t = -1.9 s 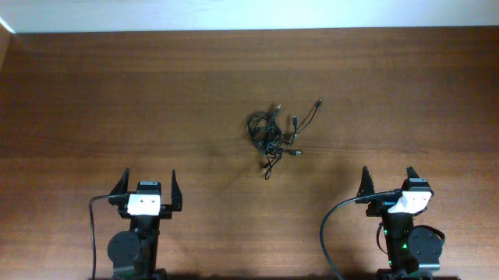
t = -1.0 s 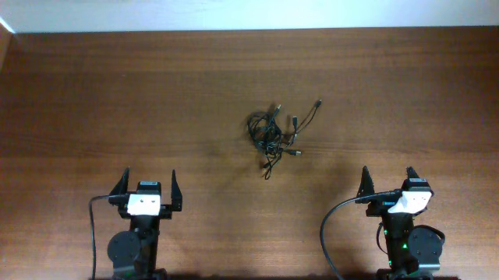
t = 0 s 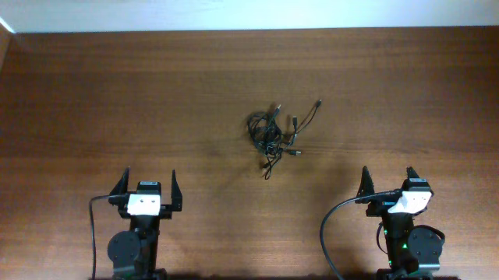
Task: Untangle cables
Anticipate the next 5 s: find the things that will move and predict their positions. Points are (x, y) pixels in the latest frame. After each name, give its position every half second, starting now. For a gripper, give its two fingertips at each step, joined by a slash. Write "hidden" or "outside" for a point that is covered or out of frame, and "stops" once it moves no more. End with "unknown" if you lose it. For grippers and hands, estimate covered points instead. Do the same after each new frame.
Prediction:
robot's left gripper: (128, 171)/(172, 172) (130, 167)/(174, 170) (111, 95)/(160, 104) (142, 47)/(183, 67) (150, 41)/(189, 65) (158, 64)/(194, 82) (153, 63)/(189, 69) (156, 67)/(190, 72) (181, 60)/(220, 65) (191, 71)/(227, 75) (193, 76)/(228, 80)
robot's right gripper: (366, 168)/(407, 168) (359, 170)/(400, 167) (369, 145)/(415, 137) (335, 144)/(367, 125) (326, 131)/(351, 119) (320, 125)/(341, 123) (323, 131)/(364, 129) (322, 135)/(363, 134) stops

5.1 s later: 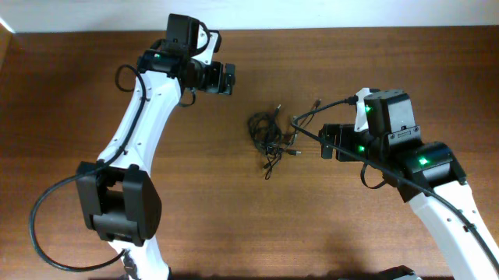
tangled black cables: (275, 137) (275, 137) (275, 137) (275, 137) (274, 136) (264, 118) (266, 110) (302, 123) (301, 121) (270, 106) (239, 90)
robot's left gripper: (197, 77)/(232, 81) (208, 90)/(240, 95) (214, 97)/(245, 102) (242, 104)/(266, 110) (258, 125)/(258, 125) (278, 68)/(278, 68) (283, 58)/(283, 58) (198, 62)/(198, 62) (258, 68)/(280, 88) (348, 108)/(352, 129) (316, 79)/(316, 79)
robot's right gripper: (321, 135)/(361, 134) (321, 135)/(361, 134) (321, 135)/(361, 134) (321, 135)/(361, 134) (318, 136)/(357, 135) (295, 108)/(319, 114) (275, 104)/(285, 106) (351, 119)/(351, 119) (365, 129)/(365, 129) (363, 126)/(363, 126) (377, 144)/(383, 146)

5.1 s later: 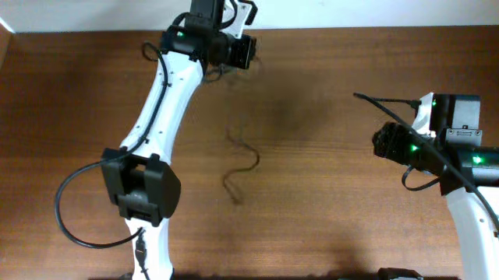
tangled black cables: (232, 87) (294, 103) (318, 103) (220, 88) (276, 89) (264, 90) (239, 95) (233, 95) (235, 96) (261, 84) (283, 88)
robot's left gripper: (257, 53)/(257, 53) (293, 54)/(293, 54) (249, 53)/(249, 53) (204, 54)/(204, 54) (280, 58)/(280, 58) (294, 60)/(294, 60) (217, 69)/(247, 64) (205, 101)/(221, 103) (220, 102)/(226, 103) (254, 76)/(254, 76) (284, 86)/(284, 86)
robot's right gripper: (375, 138)/(401, 147) (304, 106)/(322, 113) (352, 110)/(352, 110) (396, 134)/(396, 134) (277, 94)/(295, 99) (284, 90)/(284, 90) (293, 109)/(293, 109) (295, 115)/(296, 115) (295, 116)/(297, 117) (285, 109)/(294, 111) (280, 99)/(297, 103)

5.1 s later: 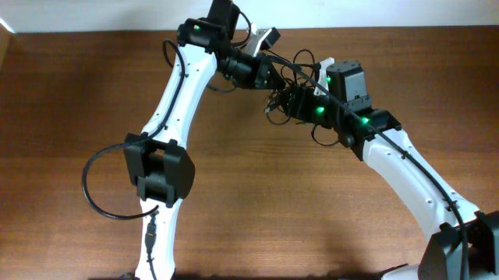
tangled black cables: (287, 90) (291, 97) (256, 82) (263, 88) (276, 90) (266, 79) (275, 82) (273, 78) (271, 73) (270, 75) (272, 88)
robot's left gripper: (284, 86)/(284, 86) (287, 93)/(287, 93) (248, 56)/(248, 56) (262, 63)/(262, 63) (298, 72)/(298, 72) (262, 53)/(262, 53) (280, 60)/(280, 60) (292, 58)/(292, 58) (298, 47)/(298, 47) (250, 25)/(250, 25) (280, 59)/(280, 59)
robot's right gripper: (282, 97)/(299, 102) (296, 88)/(312, 95) (305, 111)/(319, 119) (288, 95)/(300, 104) (291, 96)/(292, 97) (278, 99)/(289, 104) (281, 73)/(290, 94) (285, 74)/(290, 85) (277, 65)/(279, 70) (281, 109)/(282, 109) (275, 95)/(293, 95)

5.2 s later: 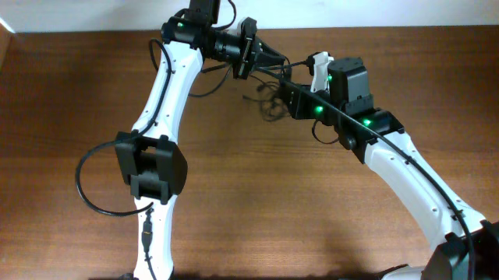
tangled black cables: (273, 93) (225, 90) (217, 84) (255, 85) (272, 100) (285, 110) (282, 102) (273, 94) (240, 90) (208, 86) (224, 98)
robot's left gripper: (284, 60)/(284, 60) (251, 59)/(251, 59) (157, 60)/(157, 60) (260, 60)/(260, 60) (270, 61)/(271, 61) (250, 89)/(265, 93) (289, 104)/(289, 104) (236, 15)/(236, 15) outside (141, 31)/(141, 31) (232, 25)/(232, 25)
robot's right gripper: (283, 93)/(289, 93) (336, 91)/(336, 91) (423, 131)/(423, 131) (302, 115)/(318, 118) (273, 123)/(274, 123) (290, 111)/(290, 111) (294, 118)/(294, 118) (328, 149)/(328, 149) (364, 146)/(364, 146) (391, 147)/(391, 147) (363, 118)/(374, 122)

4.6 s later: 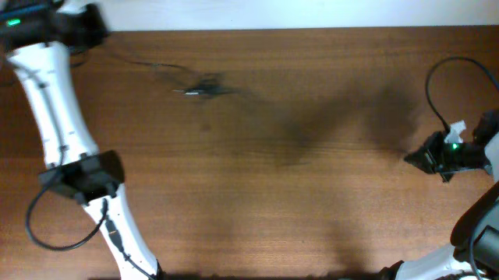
tangled black cables: (201, 85) (229, 101) (266, 112) (276, 114) (278, 108) (285, 82) (304, 100) (299, 104) (313, 114) (326, 124) (340, 132)
robot's left gripper: (106, 32)/(106, 32) (250, 10)/(250, 10) (269, 63)/(296, 79) (282, 104)/(289, 113) (292, 112)/(298, 120) (298, 70)/(298, 70) (311, 70)/(311, 70) (275, 58)/(275, 58) (221, 66)/(223, 66) (210, 35)/(234, 48) (305, 91)/(320, 109)
robot's right gripper: (404, 160)/(405, 160) (356, 112)/(368, 116) (350, 113)/(365, 117) (351, 114)/(368, 119) (352, 115)/(369, 121) (342, 113)/(359, 118) (310, 77)/(327, 84) (330, 107)/(330, 107) (357, 108)/(357, 108) (359, 101)/(393, 116) (407, 111)/(442, 133)

